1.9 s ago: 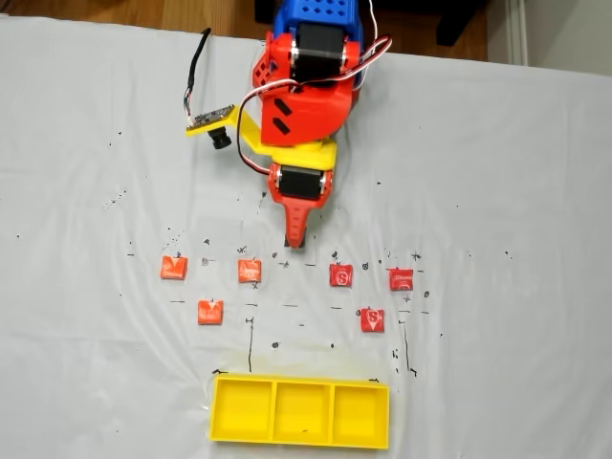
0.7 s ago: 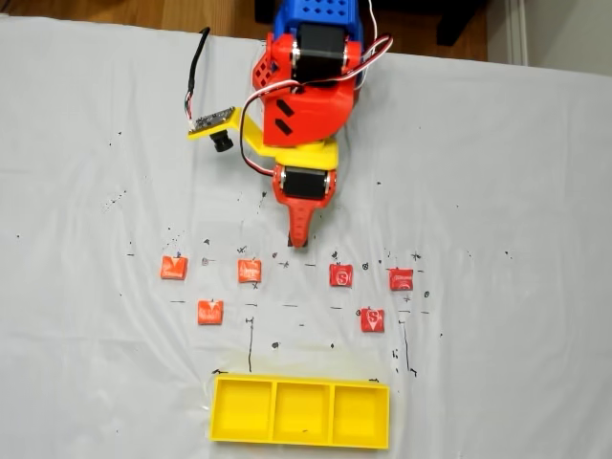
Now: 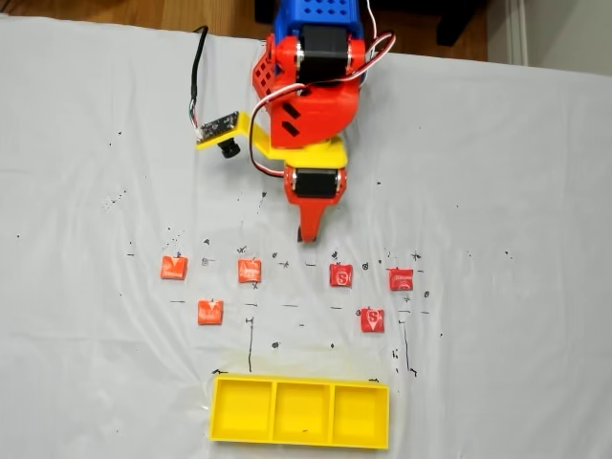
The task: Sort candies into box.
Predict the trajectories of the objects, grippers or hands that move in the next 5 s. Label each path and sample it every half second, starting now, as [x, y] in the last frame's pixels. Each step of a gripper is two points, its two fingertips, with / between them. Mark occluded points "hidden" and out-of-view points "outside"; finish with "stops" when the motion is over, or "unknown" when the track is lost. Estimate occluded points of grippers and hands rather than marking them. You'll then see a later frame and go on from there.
gripper: [317, 235]/[317, 235] [333, 236]/[333, 236] [364, 222]/[364, 222] [416, 250]/[416, 250] [428, 276]/[429, 276] [437, 289]/[471, 284] [438, 298]/[497, 290] [442, 301]/[506, 289] [440, 303]/[511, 291] [431, 297]/[498, 285] [431, 301]/[451, 297]

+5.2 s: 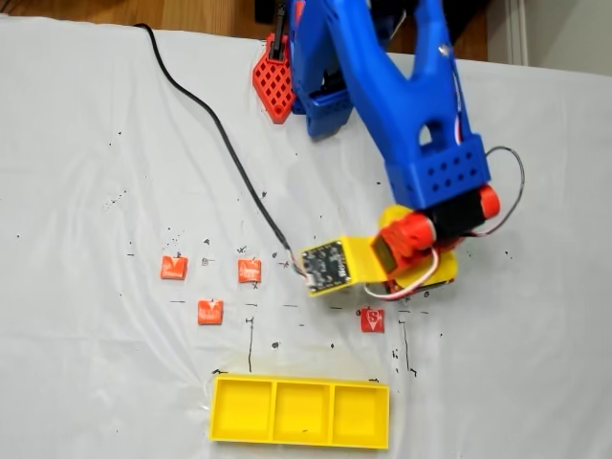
gripper: [425, 302]/[446, 299] [402, 369]/[428, 368] [393, 439]/[419, 439] [391, 443]/[415, 444] [383, 440]/[408, 441] [381, 433]/[459, 439] [379, 411]/[386, 412] [397, 334]/[399, 334] [395, 332]/[445, 327] [396, 335]/[457, 328] [400, 346]/[456, 340]

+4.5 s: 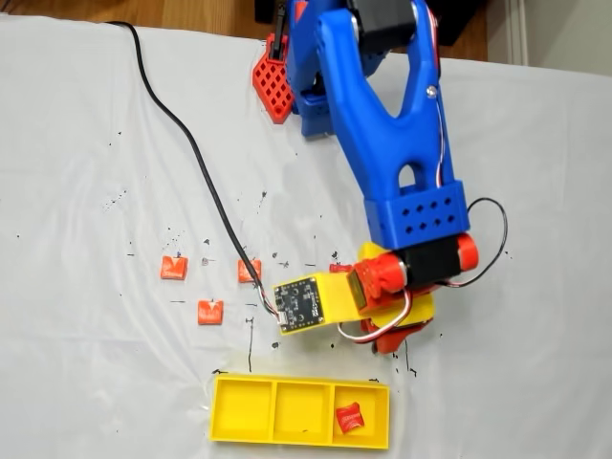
gripper: [396, 335]/[457, 328] [400, 346]/[456, 340] [398, 345]/[422, 343] [395, 346]/[418, 344] [351, 393]/[377, 395] [323, 425]/[348, 429] [319, 434]/[343, 437] [316, 430]/[385, 440] [316, 420]/[324, 421] [332, 324]/[332, 324] [328, 284]/[329, 284]

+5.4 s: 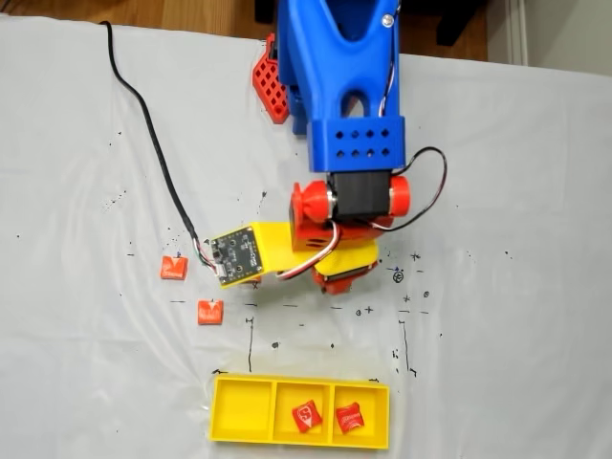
gripper: [337, 282]/[377, 275] [354, 287]/[416, 277] [362, 298]/[428, 287] [362, 303]/[395, 299] [346, 279]/[365, 277] [294, 329]/[317, 329] [244, 377]/[266, 379] [244, 411]/[266, 414] [249, 430]/[271, 433] [253, 425]/[278, 429] [246, 417]/[300, 427]

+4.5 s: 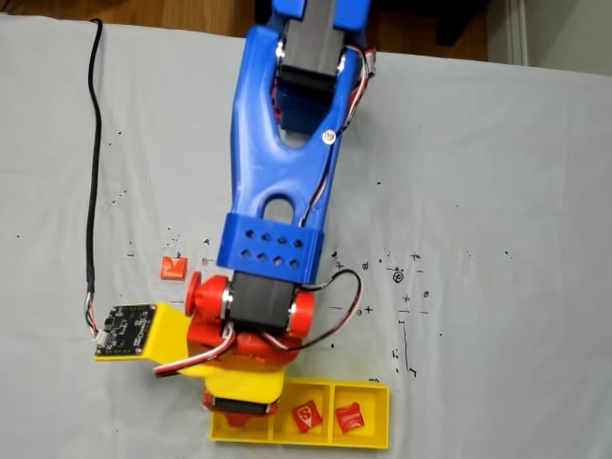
gripper: [253, 425]/[278, 429] [246, 417]/[300, 427] [244, 385]/[244, 385] [246, 290]/[246, 290] [244, 285]/[285, 283] [243, 286]/[315, 281] [245, 291]/[306, 285] [245, 303]/[269, 301] [264, 322]/[288, 321] [329, 362]/[355, 361] [372, 426]/[398, 426]

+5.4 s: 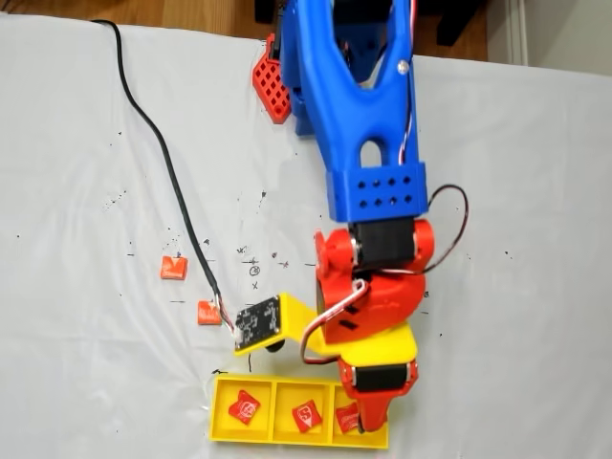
gripper: [384, 440]/[410, 440] [384, 447]/[409, 446] [382, 442]/[439, 438] [374, 429]/[380, 429] [288, 364]/[288, 364] [215, 318]/[215, 318] [194, 331]/[194, 331] [191, 341]/[237, 340] [205, 340]/[252, 336] [216, 341]/[262, 337] [214, 344]/[255, 341]

